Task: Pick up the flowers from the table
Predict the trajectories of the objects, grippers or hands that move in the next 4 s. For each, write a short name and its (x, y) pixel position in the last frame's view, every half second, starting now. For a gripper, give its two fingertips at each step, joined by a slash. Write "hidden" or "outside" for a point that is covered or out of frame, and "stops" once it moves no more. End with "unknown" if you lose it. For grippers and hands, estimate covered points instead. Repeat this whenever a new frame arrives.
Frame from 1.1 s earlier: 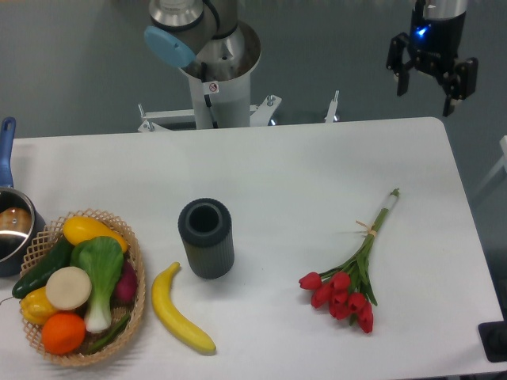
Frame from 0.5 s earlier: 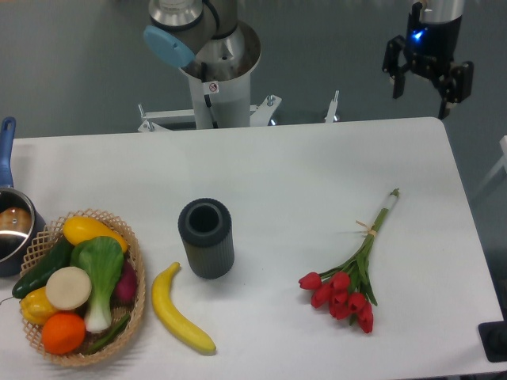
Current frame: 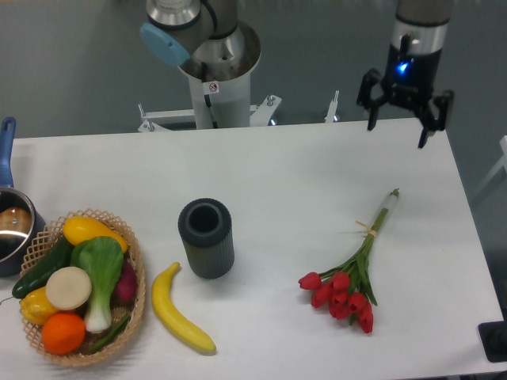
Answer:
red tulip bouquet: (351, 277) (351, 277) (351, 277) (351, 277) (351, 277) (351, 277) (352, 277) (357, 278) (365, 279)
gripper: (424, 139)/(377, 124) (391, 200)/(346, 184) (388, 242)/(346, 223) (387, 262)/(347, 242) (381, 267)/(343, 246) (379, 268)/(341, 247) (371, 266)/(349, 255) (371, 266)/(358, 260) (379, 264)/(367, 258)

